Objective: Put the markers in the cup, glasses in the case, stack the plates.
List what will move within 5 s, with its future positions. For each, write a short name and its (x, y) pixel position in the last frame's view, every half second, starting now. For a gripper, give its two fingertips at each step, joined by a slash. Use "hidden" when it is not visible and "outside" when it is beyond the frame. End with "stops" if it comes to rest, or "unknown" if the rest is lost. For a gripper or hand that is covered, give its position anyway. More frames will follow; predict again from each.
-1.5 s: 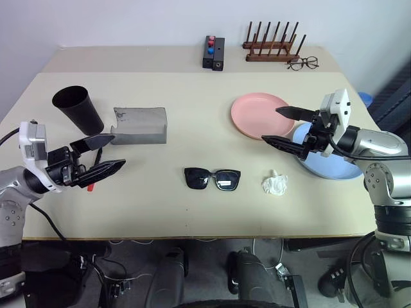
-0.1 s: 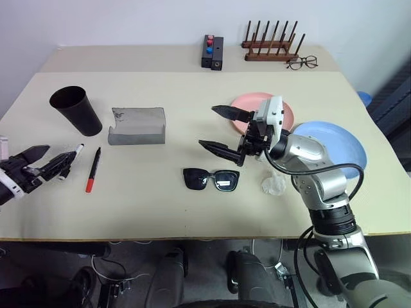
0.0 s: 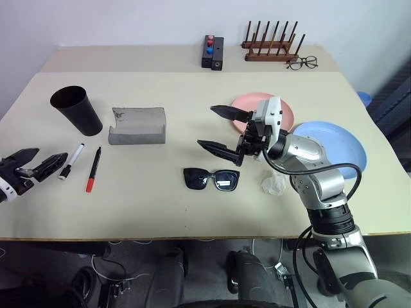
white marker with black cap: (71, 162) (70, 162) (69, 163) (62, 173) (46, 198) (49, 201) (49, 201) (52, 200) (55, 201) (48, 182) (53, 118)
left gripper: (68, 153)/(39, 149) (71, 158)/(51, 155) (75, 162)/(63, 161) (65, 175)/(61, 175) (49, 199)/(45, 201) (67, 189)/(59, 192) (75, 181)/(67, 184) (78, 185)/(69, 187) (70, 186)/(67, 187) (60, 165)/(57, 167) (57, 102)/(53, 99)
right gripper: (197, 141)/(210, 108) (201, 140)/(216, 108) (205, 140)/(221, 109) (207, 139)/(224, 108) (207, 137)/(223, 107) (206, 137)/(223, 106) (207, 136)/(224, 107) (209, 137)/(227, 108) (210, 137)/(227, 108) (211, 156)/(220, 121) (212, 126)/(227, 95)

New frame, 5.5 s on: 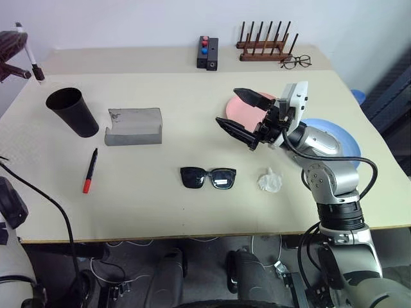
white marker with black cap: (31, 54) (43, 66) (41, 78) (47, 87) hidden hidden hidden hidden hidden hidden hidden
left gripper: (28, 36)/(23, 33) (37, 49)/(31, 49) (35, 63)/(29, 62) (40, 71)/(34, 71) (55, 72)/(22, 71) (74, 97)/(45, 95) (95, 128)/(70, 124) (112, 151)/(92, 146) (110, 155)/(90, 147) (102, 156)/(93, 153) (101, 157)/(97, 155)
right gripper: (215, 118)/(233, 90) (218, 116)/(236, 89) (219, 114)/(240, 88) (217, 113)/(238, 86) (217, 113)/(238, 86) (217, 125)/(234, 95) (218, 140)/(230, 107) (218, 153)/(227, 117) (218, 152)/(228, 117) (218, 149)/(230, 115) (218, 148)/(230, 114)

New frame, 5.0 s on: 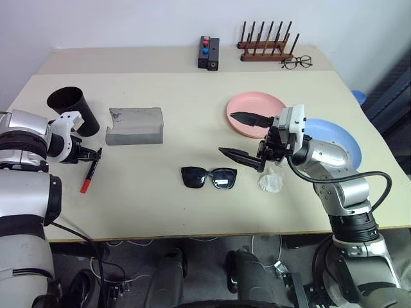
black marker with red cap: (91, 171) (80, 150) (89, 94) (50, 74) (26, 59) (39, 75) (48, 82) hidden hidden hidden hidden
left gripper: (101, 157)/(97, 155) (87, 135)/(83, 133) (89, 81)/(85, 78) (46, 59)/(41, 58) (19, 44)/(13, 44) (34, 63)/(28, 62) (48, 69)/(38, 67) (58, 60)/(39, 58) (68, 52)/(40, 48) (141, 119)/(124, 101) (145, 141)/(130, 123)
right gripper: (218, 148)/(230, 114) (217, 141)/(229, 108) (220, 119)/(236, 89) (222, 113)/(240, 85) (222, 110)/(242, 83) (222, 112)/(242, 86) (222, 112)/(242, 86) (222, 112)/(242, 86) (222, 112)/(242, 85) (232, 139)/(246, 110) (237, 142)/(251, 113)

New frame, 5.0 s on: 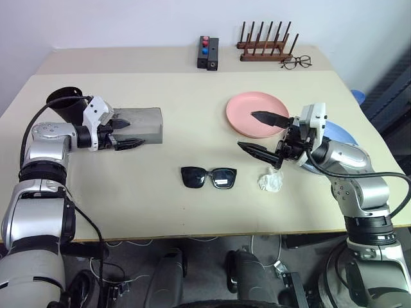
gray glasses case: (135, 126) (135, 128) (134, 131) (119, 156) (133, 189) (134, 187) (134, 183) stops
left gripper: (145, 141)/(130, 123) (150, 148)/(140, 135) (148, 143)/(144, 139) (129, 171)/(124, 164) (138, 210)/(135, 202) (140, 210)/(136, 201) (143, 205)/(138, 197) (143, 203)/(147, 176) (186, 181)/(189, 155) (211, 182)/(215, 158) (217, 179)/(220, 170)
right gripper: (237, 142)/(251, 113) (236, 138)/(252, 108) (234, 135)/(250, 105) (233, 135)/(249, 105) (232, 134)/(248, 105) (234, 163)/(242, 130) (234, 174)/(238, 138) (233, 167)/(239, 132) (248, 166)/(258, 132) (253, 166)/(266, 134) (253, 164)/(268, 133)

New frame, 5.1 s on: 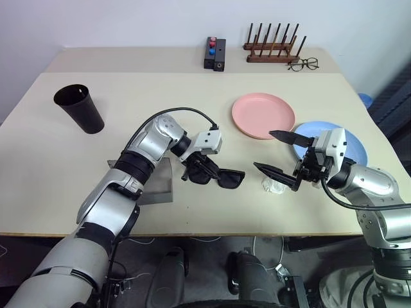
gray glasses case: (137, 183) (137, 183) (136, 184) (135, 185) (134, 185) (134, 187) (134, 190) (136, 194) stops
black sunglasses: (215, 176) (213, 175) (177, 174) (135, 175) (131, 187) (133, 191) (135, 192) (137, 192) (137, 197) (137, 201) (137, 201)
left gripper: (218, 178)/(220, 172) (215, 178)/(217, 171) (182, 175)/(182, 169) (143, 176)/(142, 168) (140, 190)/(137, 183) (141, 195)/(138, 189) (144, 201)/(142, 189) (144, 209)/(144, 188) (141, 219)/(144, 191) (137, 217)/(142, 190) (137, 188)/(140, 164)
right gripper: (253, 163)/(268, 132) (252, 159)/(268, 128) (251, 158)/(266, 127) (248, 157)/(263, 126) (247, 155)/(262, 123) (248, 156)/(262, 125) (249, 156)/(262, 125) (249, 155)/(263, 124) stops

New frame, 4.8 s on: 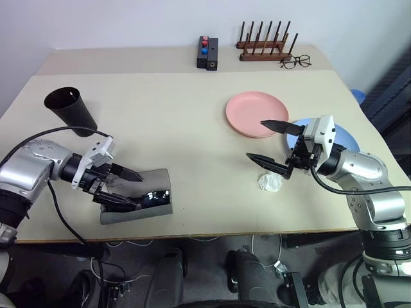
gray glasses case: (137, 196) (137, 196) (137, 196) (135, 202) (134, 208) (134, 209) (134, 209) (134, 209) (134, 209) (134, 209) (131, 211)
blue plate: (324, 147) (324, 147) (324, 147) (324, 147) (324, 147) (324, 147) (324, 147) (324, 147) (329, 143) (317, 101) (272, 98)
left gripper: (139, 206)/(143, 180) (135, 161)/(135, 140) (137, 162)/(135, 155) (137, 180)/(136, 177) (136, 193)/(135, 189) (139, 169)/(139, 160) (160, 157)/(160, 134) (168, 161)/(167, 133) (168, 162)/(166, 134) (165, 148)/(161, 121) (161, 132)/(150, 107)
right gripper: (246, 153)/(260, 122) (245, 153)/(260, 122) (245, 154)/(259, 123) (244, 157)/(258, 124) (243, 173)/(252, 138) (243, 171)/(253, 137) (261, 167)/(278, 141) (288, 171)/(308, 151) (304, 161)/(313, 153) (296, 119)/(303, 114) (257, 117)/(263, 112)

